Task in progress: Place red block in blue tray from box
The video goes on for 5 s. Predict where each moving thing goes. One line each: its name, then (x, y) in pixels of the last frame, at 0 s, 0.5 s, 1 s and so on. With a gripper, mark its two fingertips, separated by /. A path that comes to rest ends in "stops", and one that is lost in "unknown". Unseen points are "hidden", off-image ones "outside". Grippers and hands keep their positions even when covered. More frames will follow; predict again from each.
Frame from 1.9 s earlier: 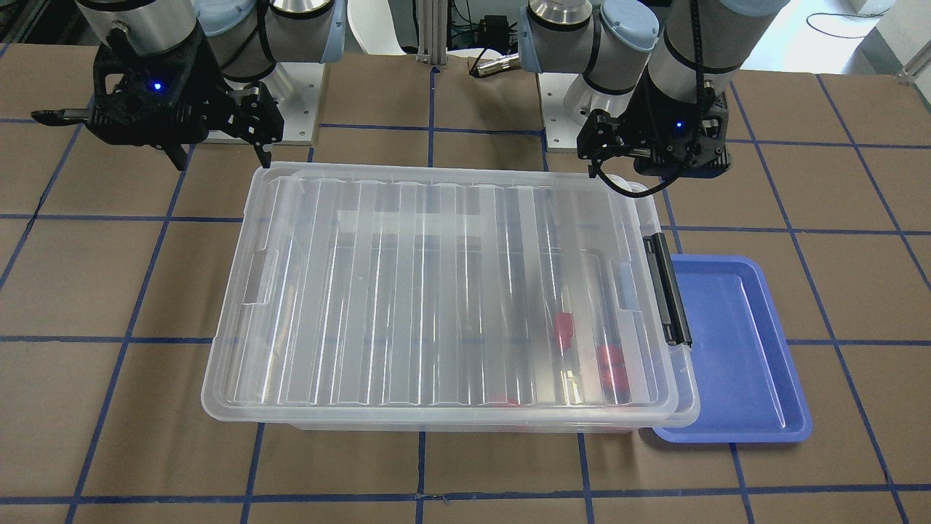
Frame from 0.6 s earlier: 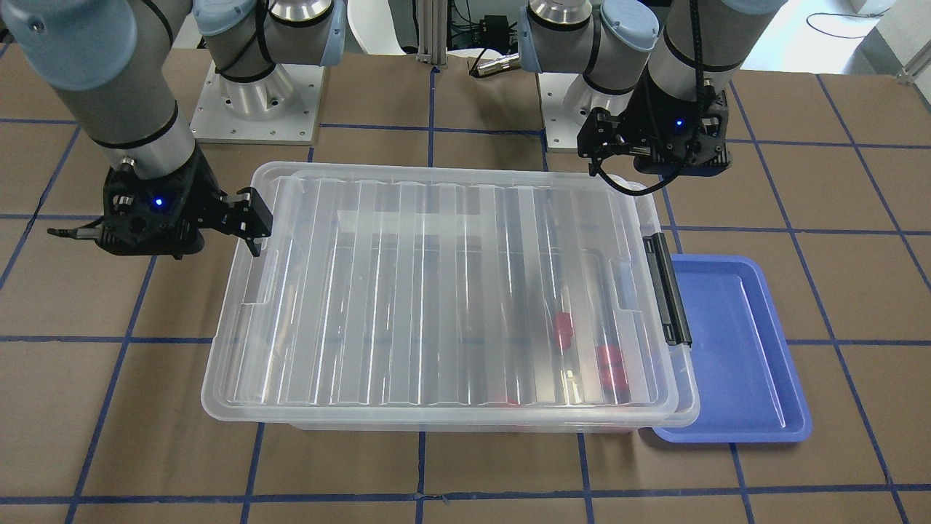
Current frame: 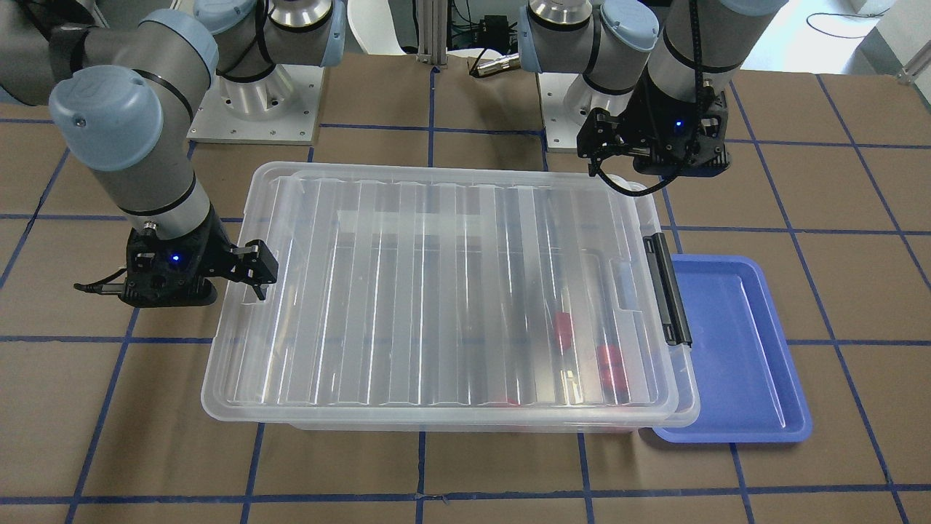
clear plastic box lid: (442, 295) (435, 295) (409, 295) (371, 294) (333, 292) (297, 290) (285, 288) stops
robot's left gripper: (655, 176)/(590, 174) (655, 176)/(590, 173) (655, 176)/(590, 173) (655, 175)/(590, 172) (655, 175)/(590, 171) (655, 175)/(590, 172) (657, 182)/(591, 179) (652, 214)/(589, 214) (632, 257)/(577, 259) (609, 287)/(561, 288) (595, 303)/(551, 304)
robot's right gripper: (260, 292)/(194, 295) (240, 299)/(174, 300) (208, 299)/(140, 303) (162, 295)/(91, 301) (129, 292)/(56, 299) (92, 285)/(17, 294) (77, 281)/(2, 289) (71, 280)/outside (36, 229)/outside (32, 159)/outside (144, 176)/(58, 177)

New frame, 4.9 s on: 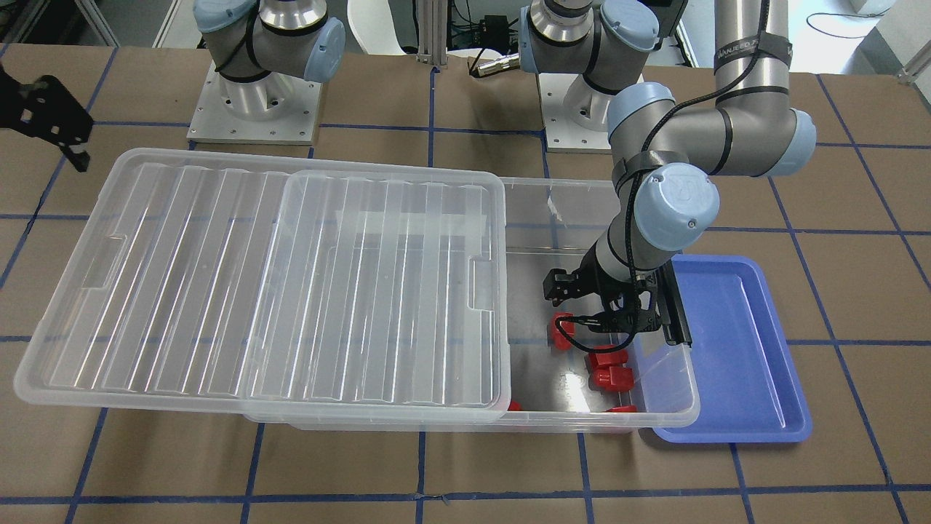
red block: (563, 330) (563, 330) (566, 333) (570, 335) (601, 329) (674, 309) (748, 289) (749, 316) (741, 343) (730, 347) (720, 351)
robot's left gripper: (597, 300)/(553, 301) (589, 311)/(546, 312) (583, 323)/(542, 324) (569, 328)/(551, 329) (577, 328)/(558, 328) (617, 296)/(594, 297) (728, 279)/(703, 280) (771, 302)/(749, 301) (740, 335)/(721, 334) (725, 344)/(706, 343) (718, 346)/(701, 345)
robot's right gripper: (102, 170)/(14, 170) (202, 192)/(119, 191) (209, 198)/(127, 198) (207, 200)/(124, 199) (206, 199)/(122, 198) (202, 198)/(119, 198) (154, 194)/(67, 195) (10, 174)/outside outside (29, 233)/outside (55, 249)/outside

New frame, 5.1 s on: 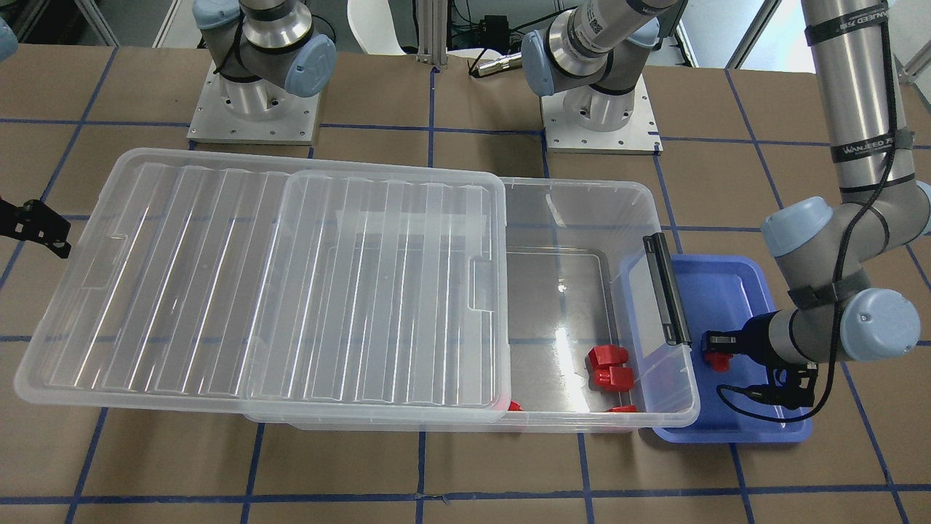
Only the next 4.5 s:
clear plastic box lid: (284, 288) (320, 291) (356, 293) (386, 294) (415, 295) (444, 295) stops
robot's left gripper: (718, 347)/(700, 346) (731, 349)/(695, 346) (764, 342)/(712, 339) (803, 300)/(742, 295) (764, 243)/(698, 243) (692, 200)/(627, 204) (670, 183)/(606, 187) stops
robot's right gripper: (64, 252)/outside (103, 263)/(37, 264) (139, 271)/(74, 271) (183, 279)/(117, 279) (215, 282)/(150, 282) (227, 285)/(161, 287) (202, 273)/(130, 275) (202, 197)/(123, 200) (252, 181)/(175, 184) (257, 182)/(180, 185)

